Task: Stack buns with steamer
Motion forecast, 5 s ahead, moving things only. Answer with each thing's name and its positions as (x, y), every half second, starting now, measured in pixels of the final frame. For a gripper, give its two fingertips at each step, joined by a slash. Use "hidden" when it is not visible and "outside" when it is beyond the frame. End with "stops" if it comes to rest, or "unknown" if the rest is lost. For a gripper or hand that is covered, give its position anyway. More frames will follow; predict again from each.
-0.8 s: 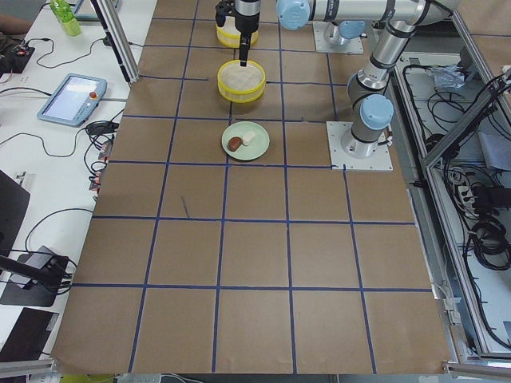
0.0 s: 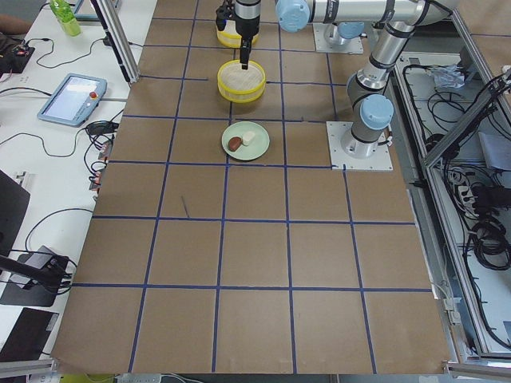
white bun: (248, 137) (248, 137) (248, 137) (247, 138) (246, 138) (245, 114) (243, 87) (241, 72) (240, 76) hidden hidden
yellow steamer tray: (237, 32) (237, 28) (238, 27) (240, 26) (241, 25) (238, 23) (235, 22) (232, 22) (231, 26) (231, 40) (234, 52)
left gripper: (244, 69)/(244, 65) (242, 110)/(241, 105) (242, 128)/(241, 123) (243, 133)/(242, 128) (245, 137)/(243, 133) (245, 114)/(244, 110) (245, 87)/(244, 83) (241, 75)/(241, 71) (232, 89)/(233, 84) (229, 119)/(230, 113) (231, 138)/(231, 132)
right gripper: outside outside outside outside (240, 13)/(240, 10) outside outside outside (232, 13)/(232, 10) (233, 27)/(233, 24) (235, 39)/(235, 35)

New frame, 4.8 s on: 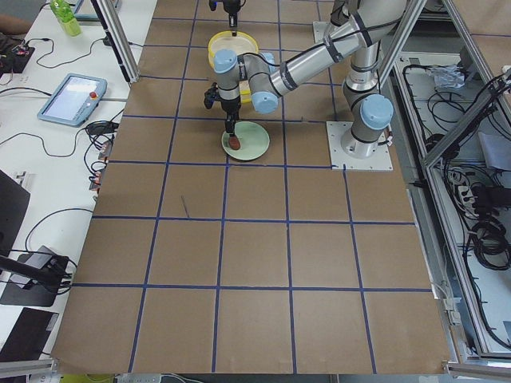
brown bun: (234, 142) (234, 143) (234, 142) (235, 120) (236, 99) (236, 86) (237, 77) (239, 72) (241, 67) stops
yellow steamer tray: (232, 49) (236, 57) (240, 64) (241, 67) stops
left gripper: (230, 136)/(231, 130) (232, 141)/(232, 135) (234, 144)/(233, 139) (236, 121)/(235, 116) (237, 100)/(236, 95) (238, 87)/(237, 82) (238, 79)/(237, 75) (238, 77)/(238, 72) (239, 75)/(238, 70) (241, 79)/(241, 73) (250, 80)/(250, 75)
right gripper: (234, 36)/(234, 33) (237, 43)/(237, 40) (240, 49)/(240, 46) outside outside outside outside outside outside outside outside

